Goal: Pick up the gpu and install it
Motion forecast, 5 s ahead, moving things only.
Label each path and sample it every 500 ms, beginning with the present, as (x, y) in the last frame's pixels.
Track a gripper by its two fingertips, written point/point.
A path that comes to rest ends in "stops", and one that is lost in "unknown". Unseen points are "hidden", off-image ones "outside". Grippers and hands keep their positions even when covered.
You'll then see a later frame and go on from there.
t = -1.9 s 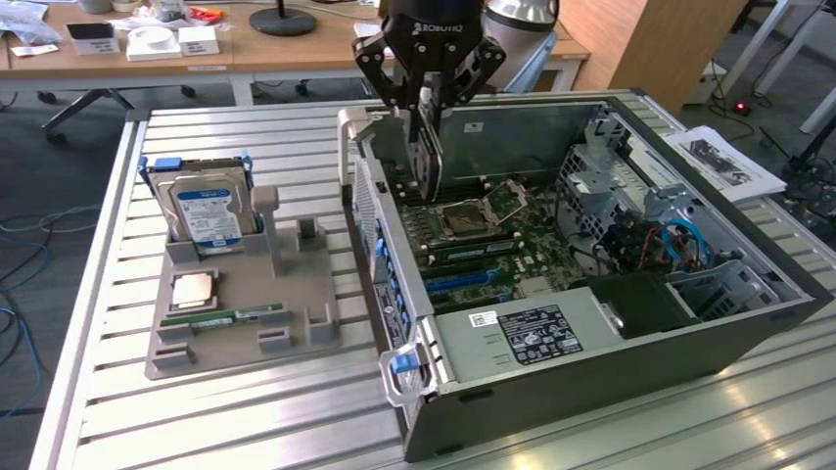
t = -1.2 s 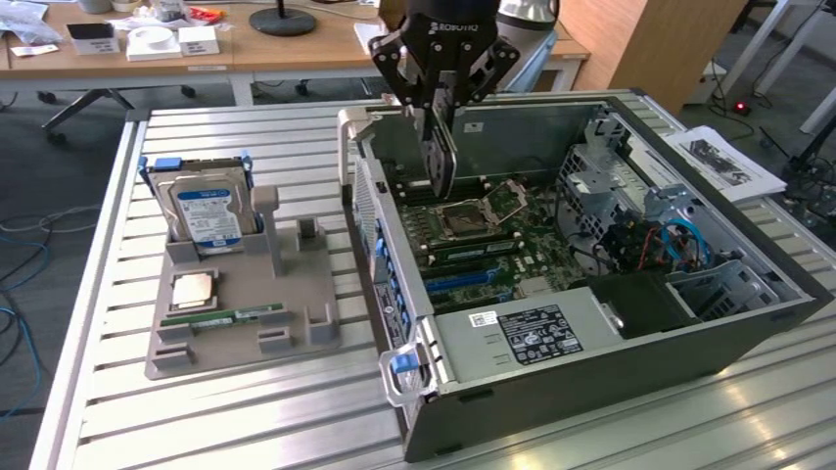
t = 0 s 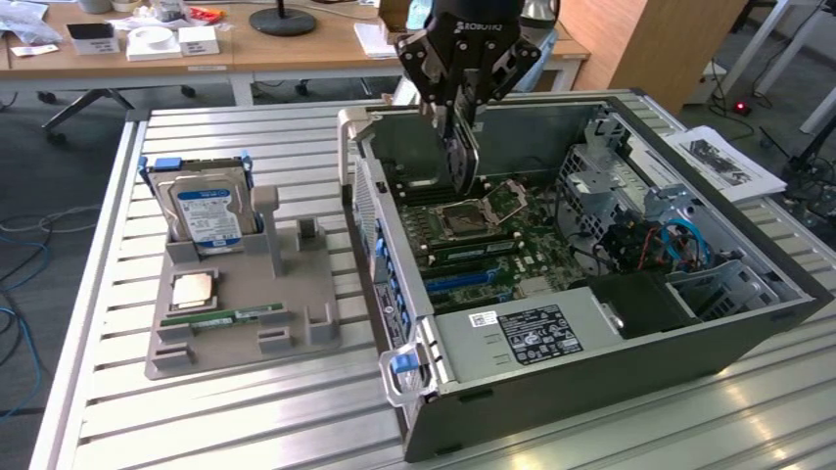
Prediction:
graphics card: (457, 141) (465, 140) (469, 140) (469, 140) (478, 139) (486, 138) (494, 137) (501, 137) (509, 136) (516, 135) (523, 135)
black Robotiq gripper: (447, 136)/(461, 134) (455, 135)/(469, 134) (460, 134)/(474, 133) (460, 134)/(474, 133) (469, 134)/(483, 132) (477, 133)/(492, 132) (485, 133)/(499, 131) (493, 132)/(507, 131) (501, 132)/(514, 131) (508, 132)/(521, 130) (515, 131)/(528, 130)

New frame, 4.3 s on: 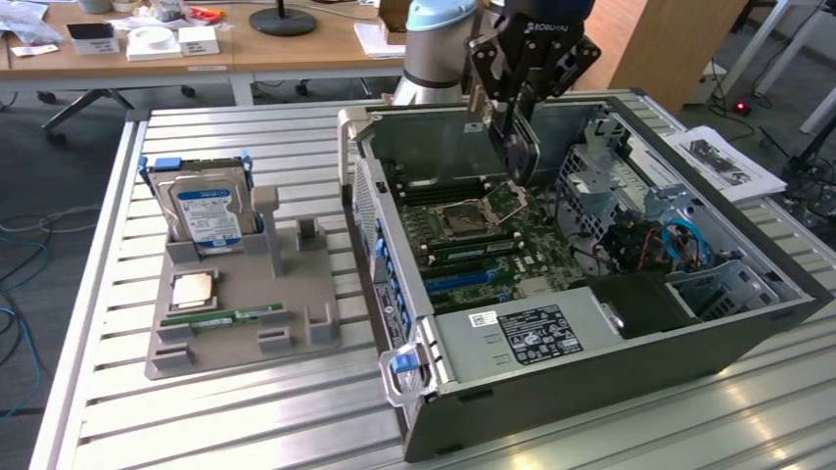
graphics card: (513, 136) (520, 135) (526, 134) (533, 133) (537, 133) (539, 133) (539, 133) (541, 133) (544, 133) (550, 132) (557, 131)
black Robotiq gripper: (506, 132)/(519, 131) (512, 131)/(525, 130) (519, 131)/(532, 130) (525, 131)/(538, 129) (530, 131)/(543, 129) (533, 131)/(546, 129) (533, 131)/(546, 129) (534, 131)/(547, 129) (538, 131)/(551, 129) (545, 129)/(558, 128) (553, 129)/(566, 128)

